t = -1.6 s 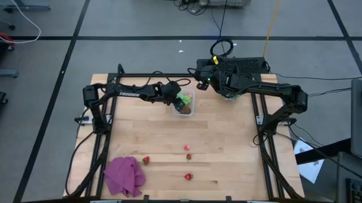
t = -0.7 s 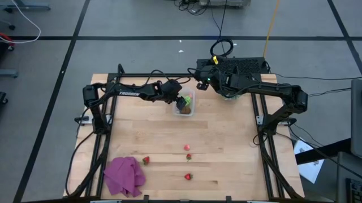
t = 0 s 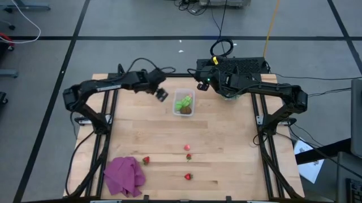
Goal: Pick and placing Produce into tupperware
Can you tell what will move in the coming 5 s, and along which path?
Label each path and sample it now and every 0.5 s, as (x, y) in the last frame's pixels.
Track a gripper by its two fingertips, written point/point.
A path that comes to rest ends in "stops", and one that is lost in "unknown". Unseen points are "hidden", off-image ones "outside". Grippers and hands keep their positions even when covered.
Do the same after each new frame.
robot's left gripper: (154, 87)/(161, 93) (143, 123)/(151, 129) (142, 149)/(151, 155) (145, 155)/(153, 161) (144, 155)/(152, 162) (143, 156)/(150, 162) (141, 155)/(149, 161) (143, 155)/(151, 162) stops
robot's right gripper: (202, 69)/(205, 62) (202, 69)/(205, 62) (202, 69)/(206, 62) (202, 70)/(206, 63) (198, 75)/(202, 68) stops

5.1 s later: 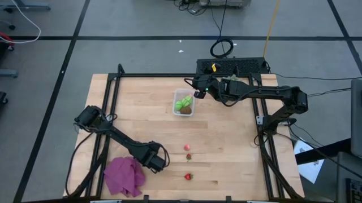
robot's left gripper: (145, 156)/(148, 160) (152, 136)/(156, 140) (165, 106)/(169, 110) (174, 93)/(177, 97) (179, 93)/(182, 97) (181, 96)/(183, 99) (181, 95)/(183, 99) (181, 94)/(184, 99) (173, 80)/(177, 86) (132, 73)/(139, 77) (127, 85)/(134, 90)
robot's right gripper: (197, 76)/(201, 69) (199, 74)/(202, 67) (203, 74)/(206, 67) (204, 75)/(206, 68) (204, 67)/(207, 60) (206, 63)/(209, 56) (208, 62)/(211, 55) (208, 62)/(211, 55) (207, 62)/(211, 55) (195, 81)/(197, 74) (190, 116)/(191, 108)

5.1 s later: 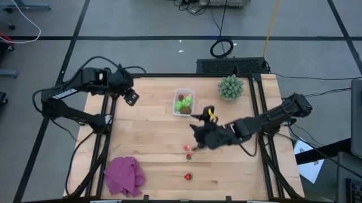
robot's right gripper: (190, 123)/(191, 115) (191, 147)/(192, 138) (190, 155)/(190, 145) (190, 144)/(191, 135) (192, 147)/(192, 139) (189, 150)/(189, 143) stops

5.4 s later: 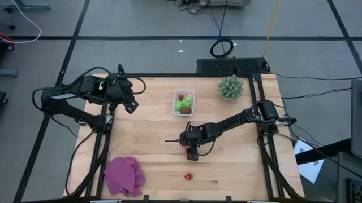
small pink fruit: (186, 147) (186, 146) (186, 146) (185, 144) (184, 131) (182, 111) (182, 99) stops
robot's right gripper: (186, 151)/(187, 144) (187, 151)/(187, 144) (187, 149)/(187, 145) (186, 149)/(186, 144) (180, 129)/(181, 125) (178, 100)/(179, 96) (180, 102)/(182, 98) (184, 102)/(185, 98) (183, 103)/(185, 97) (181, 103)/(183, 97) (190, 149)/(190, 142)

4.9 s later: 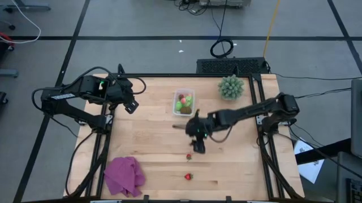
robot's right gripper: (189, 143)/(189, 136) (188, 154)/(189, 147) (189, 155)/(190, 149) (187, 158)/(189, 151) (187, 159)/(189, 152) (188, 159)/(189, 152) (189, 155)/(190, 149) (190, 153)/(191, 147) (190, 149)/(191, 145) (190, 147)/(191, 144) (189, 144)/(190, 141)

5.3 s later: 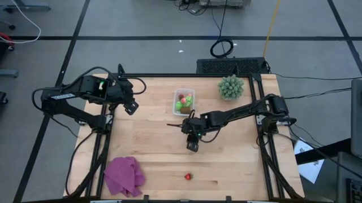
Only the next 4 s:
robot's right gripper: (187, 141)/(188, 138) (180, 121)/(180, 118) (179, 96)/(180, 94) (181, 95)/(182, 93) (188, 95)/(190, 93) (188, 97)/(190, 94) (186, 98)/(189, 93) (180, 103)/(183, 98) (187, 148)/(187, 142)

